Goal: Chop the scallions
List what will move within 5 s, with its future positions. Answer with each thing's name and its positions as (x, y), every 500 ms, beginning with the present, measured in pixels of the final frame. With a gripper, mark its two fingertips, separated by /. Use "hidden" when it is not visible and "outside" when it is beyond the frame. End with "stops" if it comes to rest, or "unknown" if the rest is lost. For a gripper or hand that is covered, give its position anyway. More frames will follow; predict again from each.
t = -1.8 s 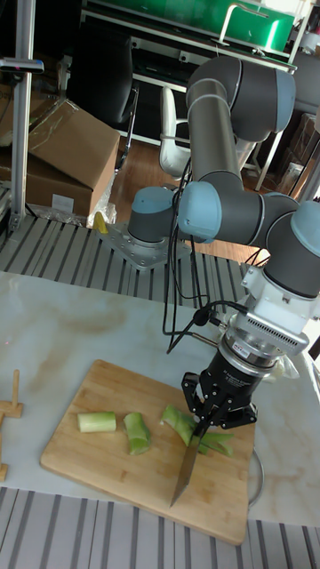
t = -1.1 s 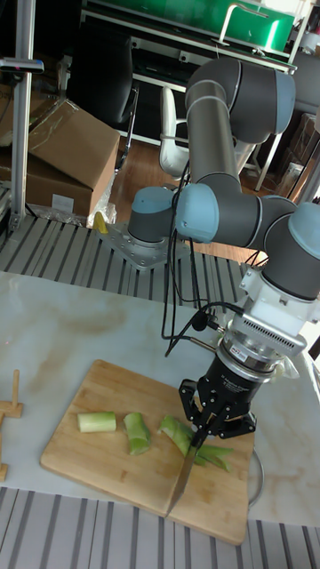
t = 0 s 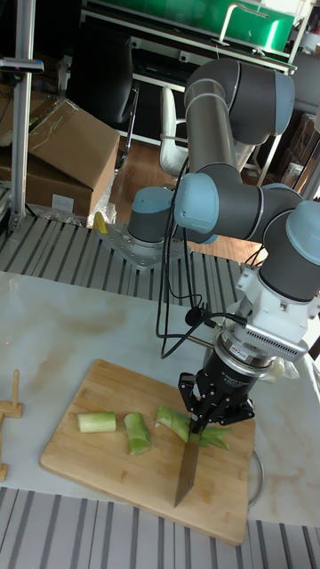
steel kitchen knife: (194, 442) (195, 445) (197, 447) (198, 450) (207, 455) (215, 458) (218, 454) (219, 449) (218, 441) (217, 434) (214, 437)
thick green scallion section: (174, 422) (175, 423) (177, 424) (178, 424) (185, 428) (191, 430) stops
leafy scallion top: (211, 437) (213, 438) (214, 440) (215, 441) (224, 446) (231, 449) (233, 448) (233, 447) (233, 447) (233, 446) (231, 445)
black two-finger gripper: (193, 431)/(198, 433) (194, 434)/(200, 436) (195, 436)/(201, 438) (197, 439)/(202, 441) (206, 443)/(211, 445) (213, 446)/(219, 448) (216, 443)/(222, 444) (217, 438)/(223, 439) (216, 431)/(221, 433) (214, 424)/(220, 426) (212, 428)/(218, 429)

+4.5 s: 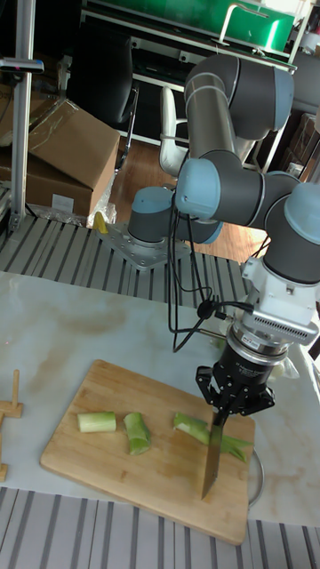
steel kitchen knife: (217, 434) (214, 437) (212, 441) (209, 444) (204, 447) (198, 449) (195, 452) (203, 453) (210, 454) (222, 456) (250, 461)
thick green scallion section: (193, 427) (192, 428) (191, 429) (190, 429) (185, 429) (181, 430) (178, 430) stops
leafy scallion top: (233, 446) (231, 445) (230, 443) (228, 442) (224, 445) (219, 447) (218, 450) (228, 455) (238, 460) (246, 464) (246, 464)
black two-finger gripper: (214, 424)/(220, 426) (212, 428)/(218, 429) (210, 431)/(216, 433) (208, 435)/(213, 436) (203, 438)/(208, 440) (198, 441)/(203, 443) (195, 444)/(200, 446) (202, 444)/(208, 446) (210, 445)/(215, 446) (221, 446)/(226, 448) (248, 452)/(254, 453)

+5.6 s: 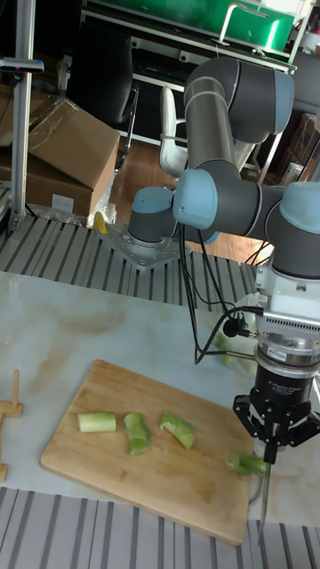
steel kitchen knife: (269, 472) (257, 472) (244, 472) (232, 472) (229, 472) (225, 471) (227, 479) (226, 484) (207, 480) (188, 477) (185, 473)
leafy scallion top: (247, 464) (239, 461) (230, 458) (222, 455) (218, 455) (212, 453) (206, 457) (200, 460) (193, 459) (186, 459) (183, 459)
black two-finger gripper: (266, 462)/(273, 463) (254, 462)/(260, 463) (242, 462)/(248, 464) (230, 462)/(236, 464) (227, 461)/(233, 463) (223, 460)/(229, 462) (225, 468)/(231, 468) (222, 474)/(228, 473) (204, 470)/(210, 470) (186, 467)/(192, 467) (183, 463)/(189, 463)

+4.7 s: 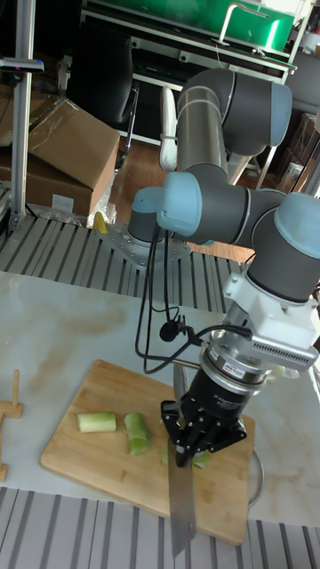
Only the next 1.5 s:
steel kitchen knife: (181, 475) (187, 472) (193, 469) (198, 467)
black two-finger gripper: (179, 465)/(185, 465) (185, 461)/(192, 462) (192, 457)/(198, 458) (197, 454)/(203, 455)

